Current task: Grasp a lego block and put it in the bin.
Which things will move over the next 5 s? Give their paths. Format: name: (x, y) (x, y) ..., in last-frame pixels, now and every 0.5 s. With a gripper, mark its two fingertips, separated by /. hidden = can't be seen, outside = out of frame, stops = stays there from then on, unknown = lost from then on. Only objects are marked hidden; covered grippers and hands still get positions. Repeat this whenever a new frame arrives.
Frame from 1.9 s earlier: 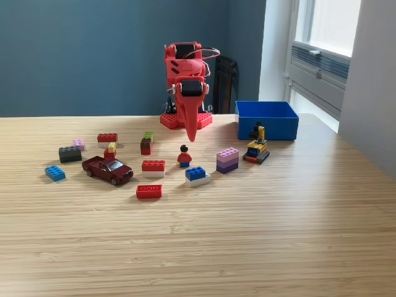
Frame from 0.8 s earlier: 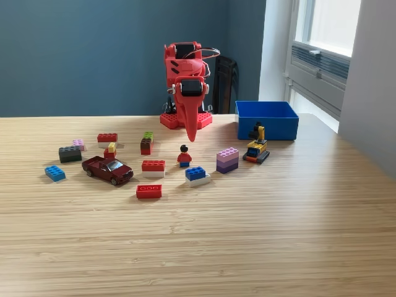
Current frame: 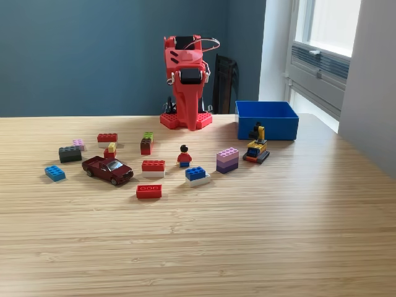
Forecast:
red and white lego block: (108, 140) (108, 140) (108, 140) (108, 140) (108, 140) (108, 140) (108, 140) (109, 140) (114, 134) (128, 106) (188, 80)
gripper: (193, 131)/(193, 131) (189, 116)/(189, 115) (166, 94)/(161, 94) (142, 110)/(139, 118) (126, 117)/(123, 125) (109, 127)/(102, 135) (111, 140)/(105, 149) (104, 145)/(100, 148) (110, 146)/(106, 148) (125, 109)/(121, 111) (180, 83)/(178, 82)

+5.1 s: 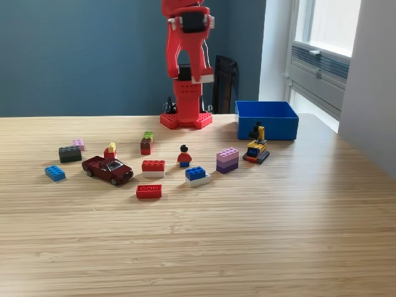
red and white lego block: (202, 75) (254, 75) (261, 82) (267, 87) hidden hidden hidden hidden hidden hidden hidden
gripper: (200, 84)/(200, 83) (251, 82)/(254, 82) (257, 90)/(261, 89) (270, 99)/(275, 100) (265, 105)/(283, 109) (271, 99)/(272, 99) (232, 111)/(233, 111) (195, 117)/(195, 117) (194, 123)/(194, 123) (191, 124)/(191, 125) (151, 128)/(151, 128)

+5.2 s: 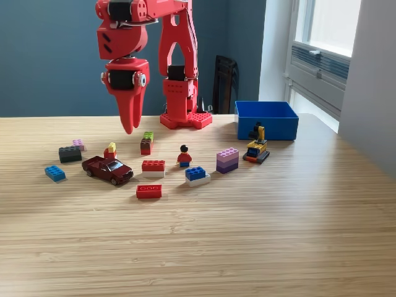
dark red toy pickup truck: (108, 170) (108, 170) (108, 170) (108, 170) (109, 169) (109, 169) (113, 158) (143, 124) (230, 101) (273, 87) (275, 106)
gripper: (136, 130)/(131, 134) (127, 136)/(108, 141) (122, 151)/(100, 157) (115, 163)/(91, 172) (114, 172)/(97, 180) (113, 172)/(102, 178) (118, 168)/(108, 174) (138, 126)/(129, 128) (224, 108)/(227, 111) (276, 91)/(286, 93) (271, 92)/(282, 94)

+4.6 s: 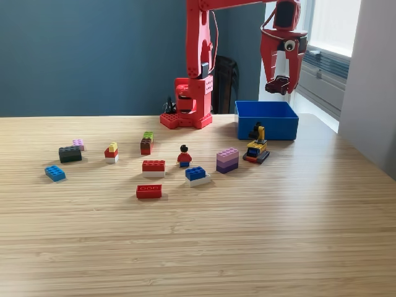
dark red toy pickup truck: (279, 85) (274, 111) (277, 122) hidden hidden hidden hidden hidden hidden hidden hidden
gripper: (275, 91)/(286, 93) (270, 92)/(285, 95) (270, 91)/(289, 94) (274, 89)/(275, 89) (216, 99)/(216, 99) (204, 101)/(204, 101) (200, 106)/(200, 106) (207, 116)/(207, 116) (200, 129)/(204, 135) (188, 147)/(193, 156) (185, 157)/(190, 165)

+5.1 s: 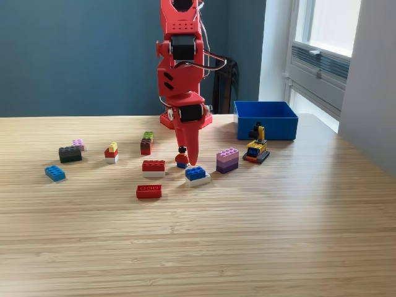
lego minifigure with red shirt: (183, 158) (182, 158) (182, 158) (183, 158) (183, 155) (189, 133) (232, 109) (270, 96) (274, 107) hidden hidden
gripper: (185, 157)/(190, 166) (187, 158)/(193, 167) (183, 160)/(184, 167) (183, 164)/(182, 169) (183, 164)/(183, 166) (183, 152)/(182, 154) (231, 115)/(233, 116) (273, 106)/(277, 106) (273, 102)/(283, 103) (272, 105)/(287, 108) (237, 117)/(241, 119)

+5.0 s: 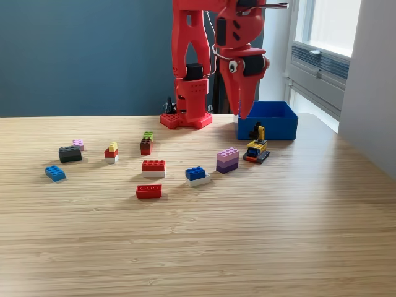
gripper: (237, 117)/(241, 119) (228, 119)/(231, 121) (229, 121)/(232, 123) (214, 128)/(214, 131) (163, 132)/(158, 135) (118, 132)/(108, 134) (105, 137)/(94, 138) (98, 135)/(84, 135) (77, 145)/(61, 145) (64, 152)/(42, 153) (63, 164)/(39, 167)

